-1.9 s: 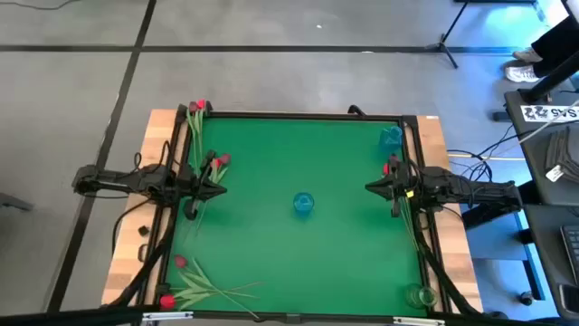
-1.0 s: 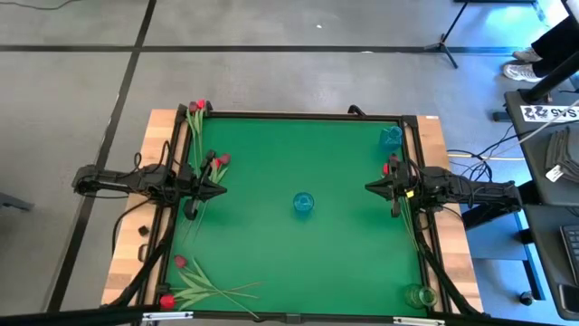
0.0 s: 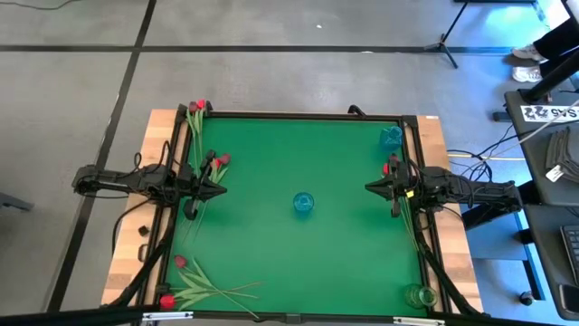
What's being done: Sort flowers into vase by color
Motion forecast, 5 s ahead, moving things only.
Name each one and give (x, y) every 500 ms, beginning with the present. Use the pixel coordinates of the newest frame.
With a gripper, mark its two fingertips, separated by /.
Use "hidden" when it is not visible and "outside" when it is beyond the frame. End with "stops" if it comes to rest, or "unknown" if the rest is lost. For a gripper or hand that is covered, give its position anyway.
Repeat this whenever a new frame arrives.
robot's left gripper: (226, 191)/(226, 191) (226, 191)/(226, 191) (218, 184)/(218, 184) (208, 168)/(208, 168) (218, 148)/(218, 148) (205, 133)/(205, 133) (209, 132)/(209, 132) (211, 137)/(211, 137) (214, 148)/(214, 148) (212, 158)/(212, 158) (206, 156)/(210, 156)

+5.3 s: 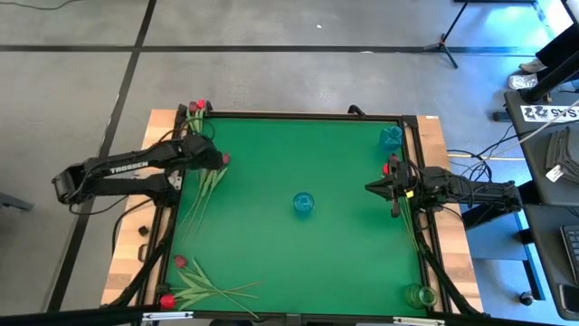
black tulip: (201, 185) (201, 185) (201, 185) (201, 185) (219, 170) (256, 146) (274, 148) (273, 156) (275, 156) (276, 161) (276, 170)
robot's left gripper: (202, 160)/(207, 160) (203, 161)/(210, 161) (204, 165)/(210, 165) (207, 164)/(209, 165) (215, 147)/(215, 147) (268, 138)/(268, 138) (279, 141)/(279, 141) (276, 147)/(276, 147) (278, 147)/(278, 148) (280, 158)/(280, 158) (278, 163)/(278, 164)
robot's right gripper: (366, 189)/(365, 187) (366, 189)/(365, 187) (366, 189)/(365, 187) (366, 189)/(365, 187) (366, 189)/(365, 187) (376, 165)/(376, 163) (364, 152)/(364, 151) (323, 175)/(324, 163) (300, 183)/(300, 167) (289, 187)/(288, 170) (279, 185)/(279, 167)

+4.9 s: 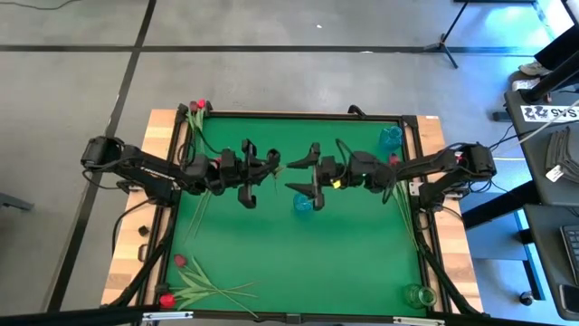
black tulip: (275, 169) (278, 172) (286, 172) (303, 162) (306, 164) (308, 165) (311, 165) (316, 166) stops
robot's left gripper: (278, 163)/(278, 164) (280, 163)/(280, 165) (272, 164)/(272, 173) (255, 190)/(253, 201) (259, 192)/(259, 202) (264, 185)/(265, 194) (258, 170)/(261, 180) (257, 170)/(260, 180) (257, 176)/(259, 186) (256, 177)/(259, 188) (255, 183)/(257, 194)
robot's right gripper: (284, 186)/(284, 168) (269, 181)/(270, 171) (276, 172)/(276, 171) (295, 165)/(295, 164) (295, 166)/(295, 165) (298, 171)/(301, 163) (307, 177)/(314, 159) (317, 179)/(323, 161) (362, 183)/(375, 170) (383, 177)/(395, 173) (396, 171)/(402, 171)

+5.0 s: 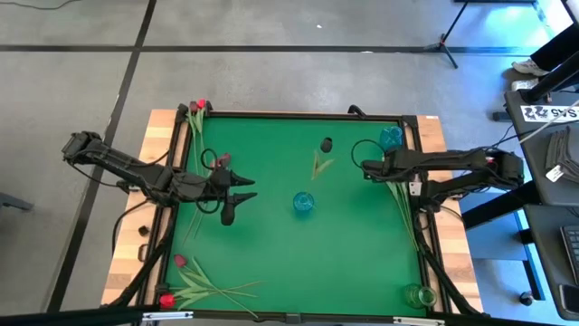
black tulip: (402, 199) (397, 199) (392, 199) (390, 199) (389, 198) (384, 192) (362, 192) (339, 205) (318, 207) (304, 192) (301, 175)
red tulip: (399, 203) (392, 205) (385, 208) stops
dark pink tulip: (404, 195) (400, 195) (397, 195) (396, 196) (395, 196) (390, 193) (386, 195) stops
robot's left gripper: (255, 183)/(257, 194) (253, 191)/(254, 202) (252, 195)/(253, 206) (252, 193)/(253, 203) (253, 194)/(254, 205) (256, 196)/(257, 207) (257, 175)/(261, 184) (260, 182)/(262, 193) (254, 208)/(252, 221) (254, 216)/(252, 229) (253, 216)/(251, 229)
robot's right gripper: (396, 171)/(402, 171) (388, 173)/(400, 171) (376, 181)/(388, 177) (386, 179)/(399, 176) (387, 182)/(391, 181) (386, 163)/(386, 163) (354, 181)/(354, 181) (333, 205)/(333, 205) (309, 210)/(309, 210) (302, 179)/(302, 179) (297, 165)/(297, 164)

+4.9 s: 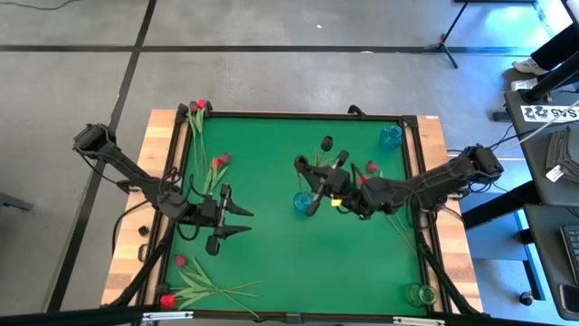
black tulip: (301, 175) (301, 176) (301, 176) (298, 175) (287, 170) stops
dark pink tulip: (194, 137) (194, 137) (194, 137) (194, 137) (194, 137) (194, 137) (194, 137) (194, 137) (196, 137) (201, 135) (217, 154)
black tulip: (199, 135) (199, 135) (199, 135) (199, 135) (199, 135) (199, 135) (199, 135) (199, 135) (200, 135) (204, 134) (219, 153)
robot's left gripper: (253, 216)/(251, 229) (253, 211)/(251, 223) (238, 166)/(240, 176) (223, 152)/(230, 158) (208, 142)/(219, 145) (193, 139)/(206, 140) (187, 135)/(199, 135) (191, 144)/(198, 145) (193, 147)/(198, 147) (201, 147)/(201, 147) (214, 169)/(214, 169)
robot's right gripper: (297, 165)/(297, 165) (297, 166)/(297, 166) (297, 168)/(299, 165) (292, 179)/(299, 169) (311, 191)/(321, 174) (325, 194)/(337, 178) (327, 199)/(338, 183) (343, 213)/(354, 196) (347, 226)/(357, 208) (347, 230)/(357, 212) (346, 235)/(354, 217)

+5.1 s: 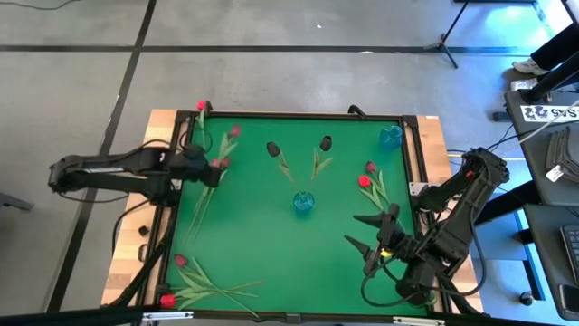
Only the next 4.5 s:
dark pink tulip: (221, 159) (239, 197) (214, 235) (204, 263) (206, 228) (206, 204) (205, 199) stops
black tulip: (223, 158) (241, 194) (229, 226) (240, 246) (246, 208) (243, 189) stops
robot's left gripper: (215, 173)/(215, 173) (233, 212)/(233, 212) (196, 250)/(196, 250) (195, 273)/(195, 273) (202, 236)/(202, 237) (197, 206)/(199, 207) (229, 192)/(236, 196) (237, 189)/(244, 192) (240, 172)/(248, 174) (245, 174)/(247, 174)
robot's right gripper: (345, 236)/(354, 218) (344, 250)/(351, 231) (345, 254)/(351, 234) (345, 251)/(352, 232) (344, 243)/(352, 224) (342, 239)/(351, 221) (343, 242)/(351, 223) stops

